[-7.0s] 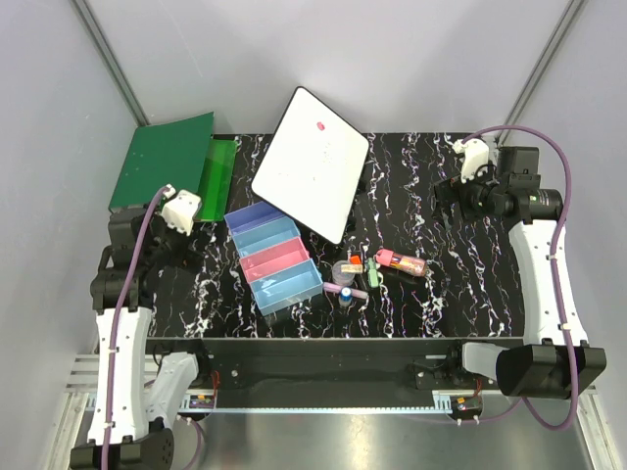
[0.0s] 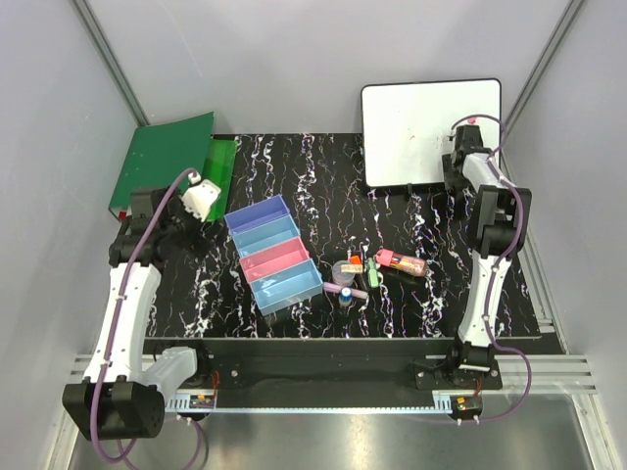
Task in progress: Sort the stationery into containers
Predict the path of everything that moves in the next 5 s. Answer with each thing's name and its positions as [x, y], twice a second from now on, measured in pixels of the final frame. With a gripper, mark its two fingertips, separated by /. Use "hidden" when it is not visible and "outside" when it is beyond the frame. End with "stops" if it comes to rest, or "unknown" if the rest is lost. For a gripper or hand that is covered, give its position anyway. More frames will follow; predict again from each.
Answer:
blue and pink four-bin organizer: [273, 256] [273, 256] [273, 256] [273, 256] [273, 256] [274, 255] [282, 247] [297, 225] [302, 216] stops
robot's left gripper: [182, 217]/[212, 238] [204, 231]/[225, 260] [249, 235]/[261, 265] [250, 234]/[266, 264] [257, 236]/[266, 261] [266, 249]/[267, 255] [278, 243]/[278, 244] [293, 222]/[292, 222] [300, 207]/[299, 208] [305, 206]/[300, 213] [317, 202]/[305, 221]
robot's right gripper: [454, 189]/[471, 187] [456, 205]/[475, 199] [465, 190]/[483, 178] [463, 182]/[481, 170] [463, 181]/[480, 171] [461, 183]/[476, 174] [460, 187]/[475, 179] [456, 192]/[470, 184] stops

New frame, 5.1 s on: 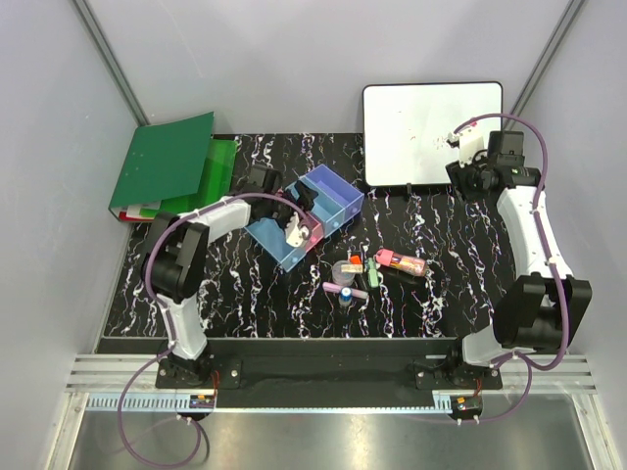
blue and pink four-bin organizer: [305, 217] [320, 202] [322, 201] [322, 201] [322, 200] [323, 198] [323, 196] [320, 202] stops
robot's left gripper: [318, 195]/[305, 216] [316, 186]/[304, 206] [322, 176]/[317, 204] [311, 217]/[313, 232] [309, 226]/[314, 239] [303, 230]/[303, 231] [296, 230]/[296, 230] [280, 232]/[280, 232] [275, 235]/[275, 235] [278, 224]/[278, 230] [279, 233]/[279, 234]
robot's right gripper: [455, 195]/[469, 188] [454, 195]/[468, 188] [456, 198]/[470, 191] [455, 200]/[469, 193] [454, 200]/[468, 193] [453, 202]/[466, 195] [451, 200]/[465, 193] [448, 198]/[461, 191] [445, 198]/[458, 190] stops

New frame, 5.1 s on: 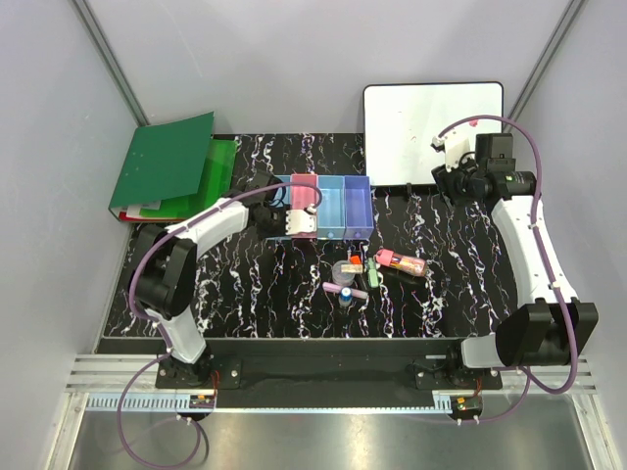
pink-capped pencil tube: [401, 262] [401, 262] [401, 262] [401, 262] [401, 262] [399, 262] [397, 262] [400, 251] [409, 230] [404, 200] [385, 195]
robot's left gripper: [279, 234]/[279, 234] [278, 238]/[279, 261] [276, 225]/[278, 251] [274, 214]/[275, 241] [272, 209]/[276, 239] [269, 195]/[283, 225] [268, 191]/[284, 220] [267, 192]/[284, 220] [274, 192]/[292, 219] [320, 185]/[333, 207] [351, 179]/[359, 199]
robot's right gripper: [441, 199]/[454, 191] [436, 209]/[450, 199] [428, 249]/[436, 235] [424, 263]/[429, 248] [421, 271]/[425, 257] [416, 275]/[419, 261] [411, 281]/[416, 267] [408, 276]/[413, 263] [421, 252]/[429, 236] [419, 213]/[429, 196] [400, 210]/[408, 193]

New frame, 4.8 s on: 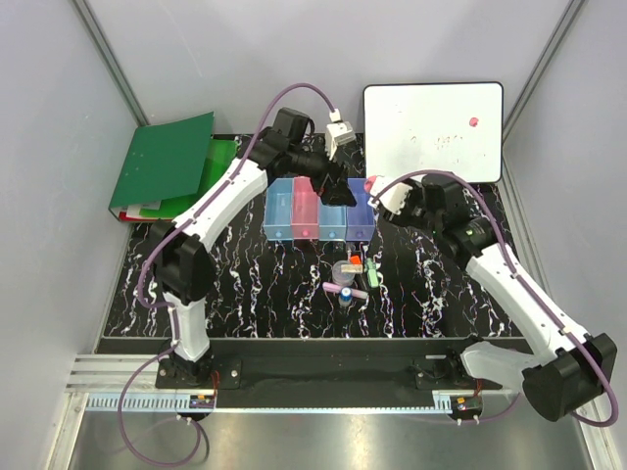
pink-capped pencil tube: [388, 195] [378, 196] [374, 196] [374, 195] [374, 194] [373, 192] [354, 183] [292, 174] hidden hidden hidden
robot's left gripper: [346, 182]/[356, 202] [362, 185]/[367, 205] [373, 194]/[377, 207] [372, 189]/[375, 202] [369, 182]/[372, 194] [372, 181]/[373, 190] [347, 174]/[352, 182] [277, 160]/[284, 172] [271, 172]/[275, 186] [276, 181]/[279, 195] [279, 176]/[283, 197]
robot's right gripper: [404, 209]/[413, 191] [395, 210]/[402, 193] [391, 204]/[399, 186] [394, 209]/[402, 191] [394, 210]/[402, 192] [394, 209]/[404, 188] [394, 209]/[413, 178] [402, 205]/[424, 174] stops

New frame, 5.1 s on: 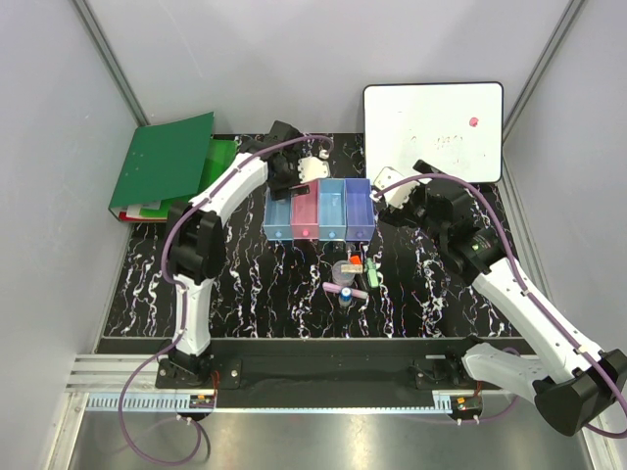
robot's left gripper: [279, 174]/[283, 196] [276, 161]/[281, 186] [269, 169]/[282, 203] [274, 214]/[284, 250] [274, 214]/[283, 250] [272, 213]/[282, 248] stops
robot's right gripper: [404, 202]/[427, 172] [404, 203]/[426, 173] [394, 243]/[409, 211] [387, 282]/[389, 252] [373, 273]/[371, 247] [363, 276]/[359, 252] [358, 272]/[356, 256] [357, 268]/[356, 263] [356, 266]/[356, 265] [357, 263]/[357, 263] [358, 252]/[358, 252]

